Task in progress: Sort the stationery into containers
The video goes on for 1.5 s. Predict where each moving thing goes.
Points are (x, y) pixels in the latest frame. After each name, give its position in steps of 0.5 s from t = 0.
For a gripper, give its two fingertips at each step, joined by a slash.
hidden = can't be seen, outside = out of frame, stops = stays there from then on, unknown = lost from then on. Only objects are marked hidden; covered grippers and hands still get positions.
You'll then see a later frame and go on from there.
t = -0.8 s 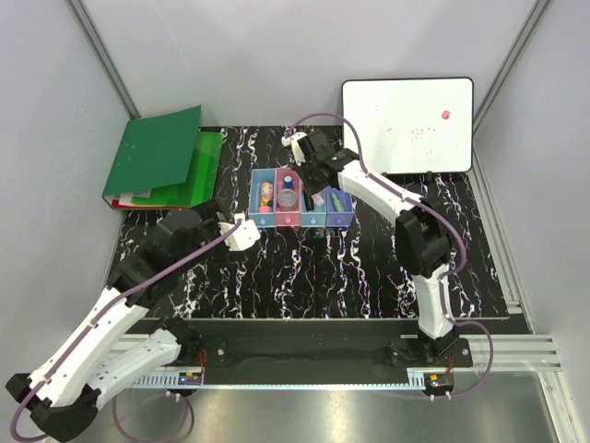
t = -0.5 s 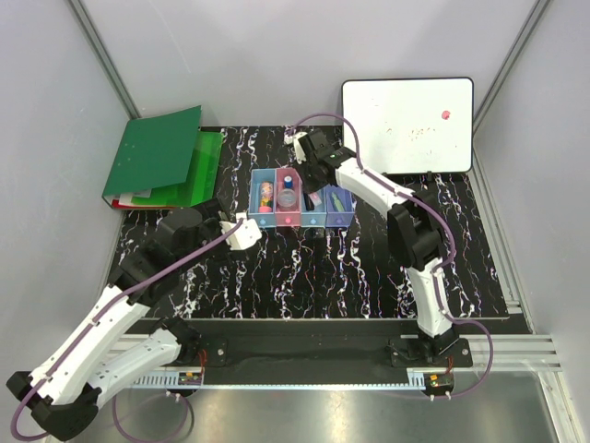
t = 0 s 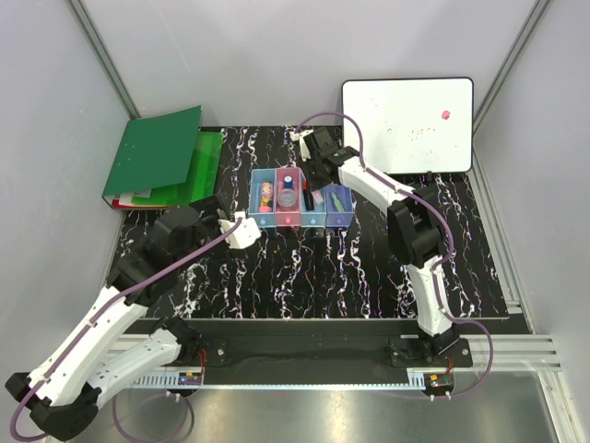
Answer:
robot's right gripper: (311, 187)/(314, 185) (310, 193)/(315, 190) (307, 194)/(317, 189) (309, 160)/(334, 143)

